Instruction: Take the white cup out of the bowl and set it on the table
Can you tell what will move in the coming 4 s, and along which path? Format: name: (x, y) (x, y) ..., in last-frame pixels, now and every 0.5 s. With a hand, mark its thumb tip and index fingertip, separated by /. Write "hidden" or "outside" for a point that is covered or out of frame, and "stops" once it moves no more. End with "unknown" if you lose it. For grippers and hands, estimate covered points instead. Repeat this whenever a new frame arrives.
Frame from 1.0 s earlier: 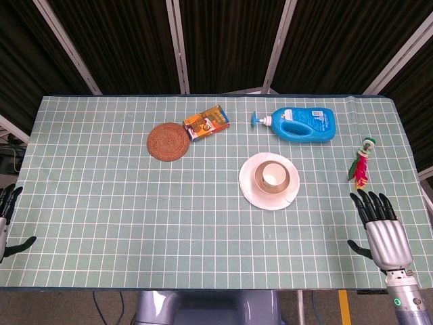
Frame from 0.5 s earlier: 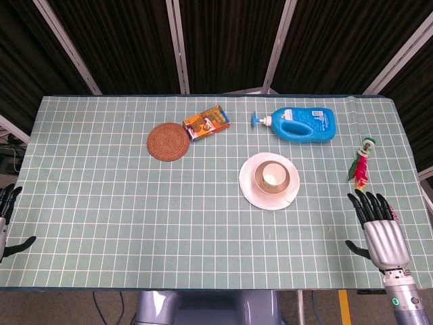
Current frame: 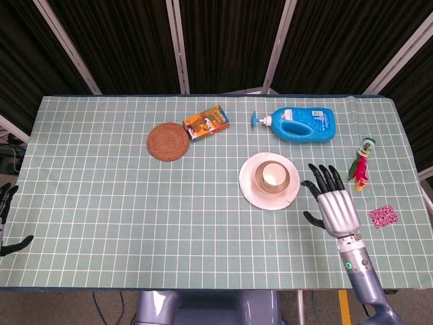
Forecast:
white cup: (273, 175) (273, 175) (273, 175) (273, 175) (290, 167) (324, 186) (328, 200) (326, 203) (325, 203)
right robot hand: (304, 213)/(302, 183) (288, 195)/(288, 179) (280, 189)/(280, 180) (277, 188)/(276, 183) (292, 181)/(292, 176) (327, 199)/(327, 195) (331, 212)/(331, 208) (332, 220)/(333, 201) (335, 225)/(336, 184)

